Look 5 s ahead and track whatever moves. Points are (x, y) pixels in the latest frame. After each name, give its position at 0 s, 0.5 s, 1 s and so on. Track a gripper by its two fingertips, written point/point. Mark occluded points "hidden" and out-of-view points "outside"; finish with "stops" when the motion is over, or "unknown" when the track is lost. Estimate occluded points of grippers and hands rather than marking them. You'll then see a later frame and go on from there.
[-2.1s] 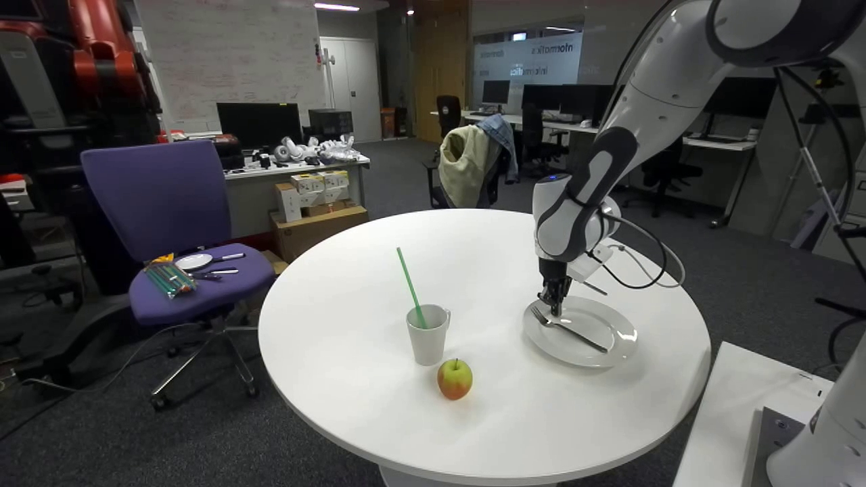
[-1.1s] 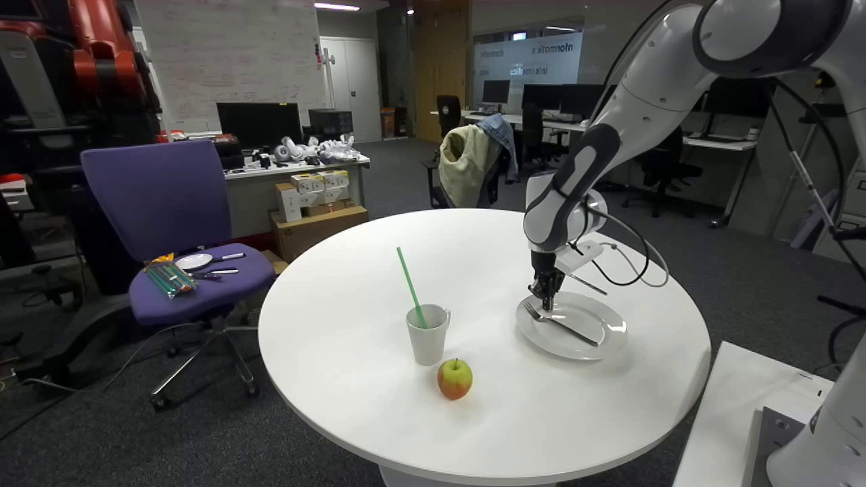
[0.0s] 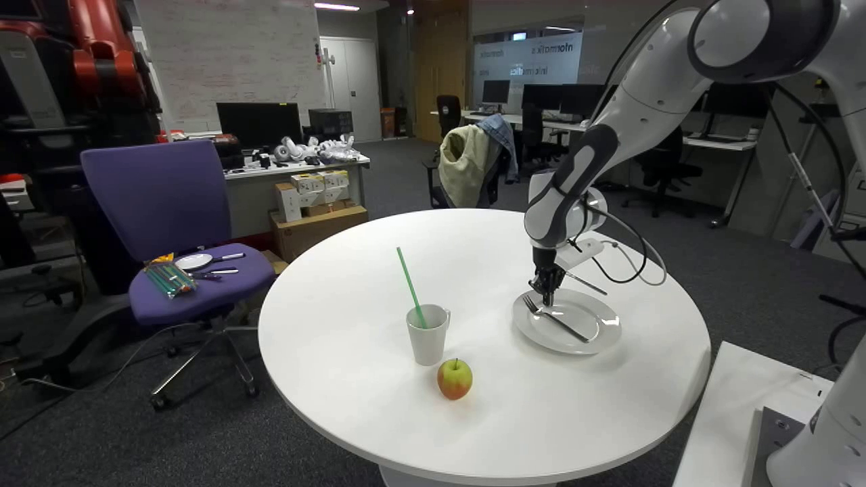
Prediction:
gripper: (549, 305)/(548, 305) (550, 298)/(542, 305) (560, 246)/(548, 266) (613, 232)/(601, 254) (628, 236)/(616, 257) (628, 236)/(616, 258) (604, 236)/(585, 250) (601, 224)/(575, 230) (597, 229)/(571, 233) (612, 239)/(586, 244) (611, 242)/(585, 248)

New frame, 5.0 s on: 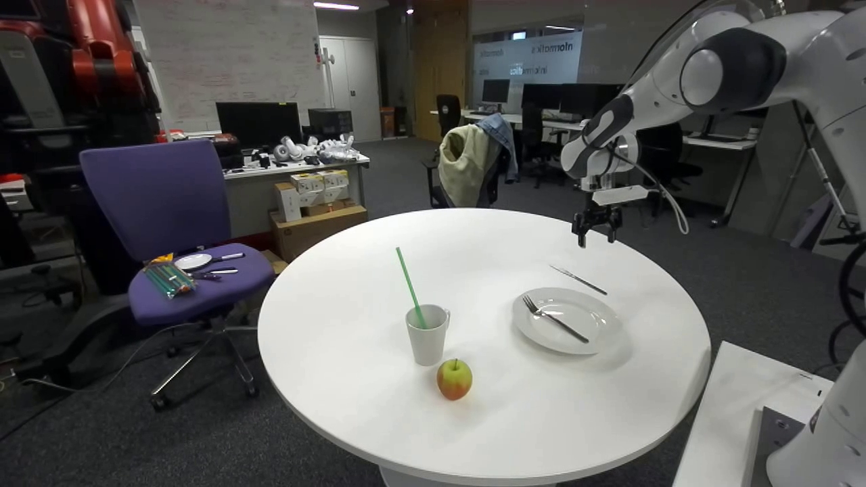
gripper: (611, 242)/(585, 248) (606, 256)/(581, 262) (594, 278)/(570, 285) (591, 270)/(568, 277) (588, 272)/(568, 280) (595, 269)/(574, 277) (595, 275)/(574, 283) (589, 279)/(573, 285) (584, 280)/(580, 282) stops

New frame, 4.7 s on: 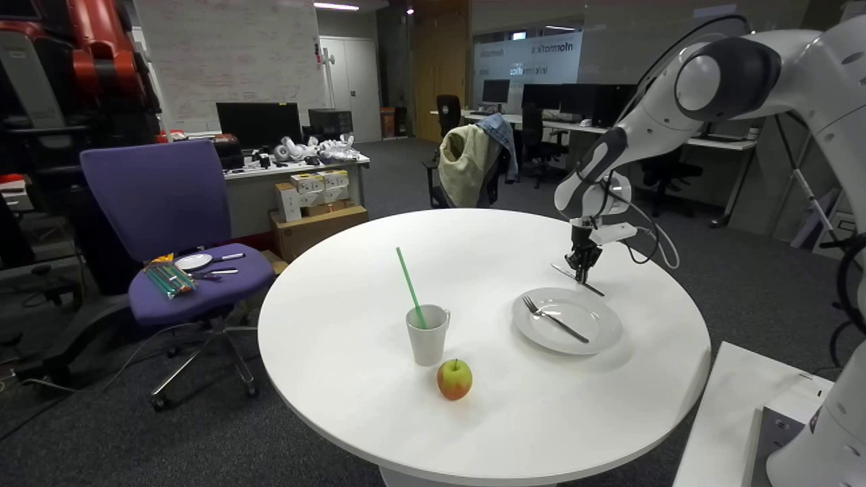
metal table knife: (578, 280) (587, 269) (591, 266) (577, 280) (576, 294) (584, 292) (595, 285) (602, 280) (560, 296) (526, 301) (530, 281)
gripper: (583, 281)/(581, 281) (586, 271)/(584, 272) (595, 262)/(593, 263) (580, 279)/(578, 281) (577, 292)/(575, 293) (594, 303)/(592, 304) (607, 290)/(605, 291) (611, 279)/(609, 280) (557, 303)/(555, 305) (528, 303)/(526, 305) (536, 283)/(535, 284)

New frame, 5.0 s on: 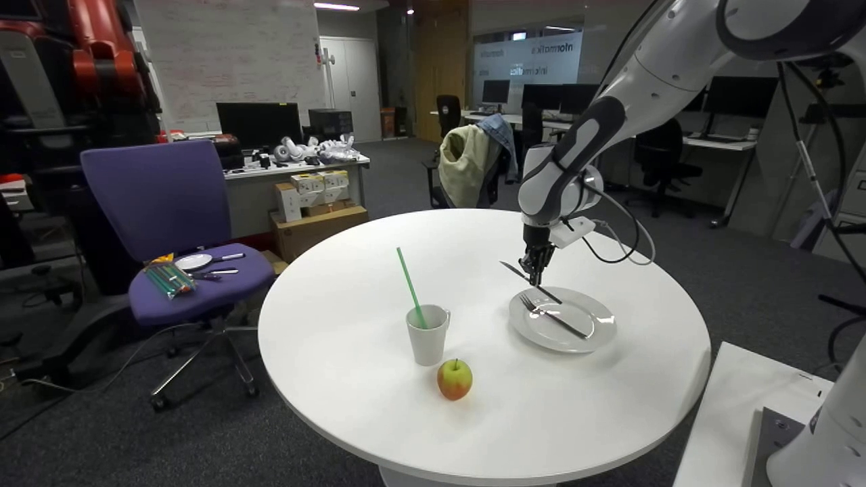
metal table knife: (530, 281) (550, 285) (566, 291) (568, 303) (564, 306) stops
gripper: (536, 283)/(535, 284) (553, 278)/(551, 279) (571, 291)/(569, 292) (574, 306)/(573, 307) (569, 306)/(567, 308) (569, 307)/(567, 308) (564, 308)/(563, 310) (565, 307)/(559, 314) (572, 297)/(557, 314) (577, 276)/(558, 291) (585, 271)/(559, 278)

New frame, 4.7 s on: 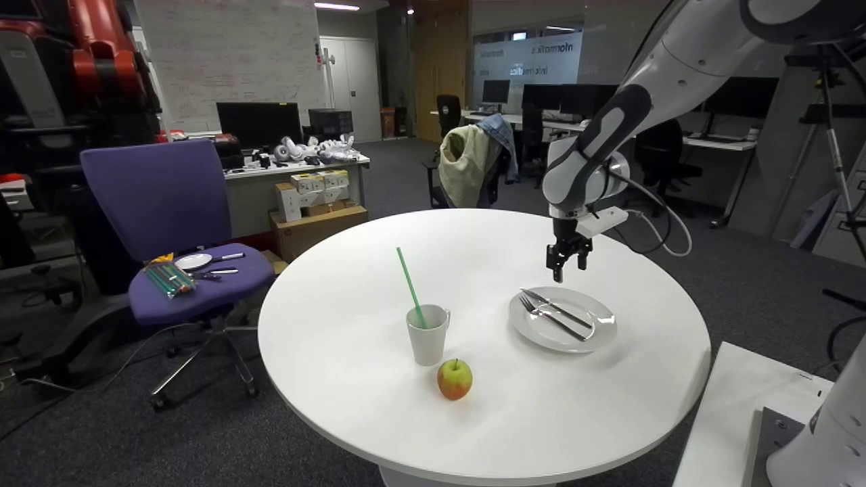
gripper: (581, 269)/(560, 281) (586, 272)/(559, 278) (586, 276)/(559, 281) (586, 272)/(555, 267) (587, 283)/(556, 274) (585, 288)/(554, 277) (585, 296)/(554, 287) (586, 300)/(555, 292) (585, 302)/(553, 295) stops

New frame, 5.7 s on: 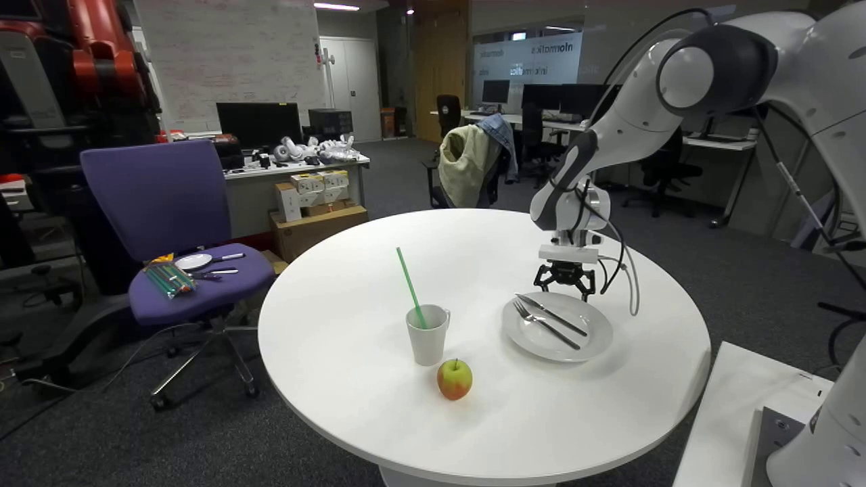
gripper: (582, 307)/(549, 303) (582, 307)/(549, 303) (584, 289)/(551, 287) (587, 276)/(556, 280) (591, 269)/(567, 279) (591, 276)/(575, 290) (591, 276)/(575, 290) (545, 270)/(526, 289) (496, 272)/(470, 291) (491, 270)/(457, 283) (484, 292)/(448, 305)

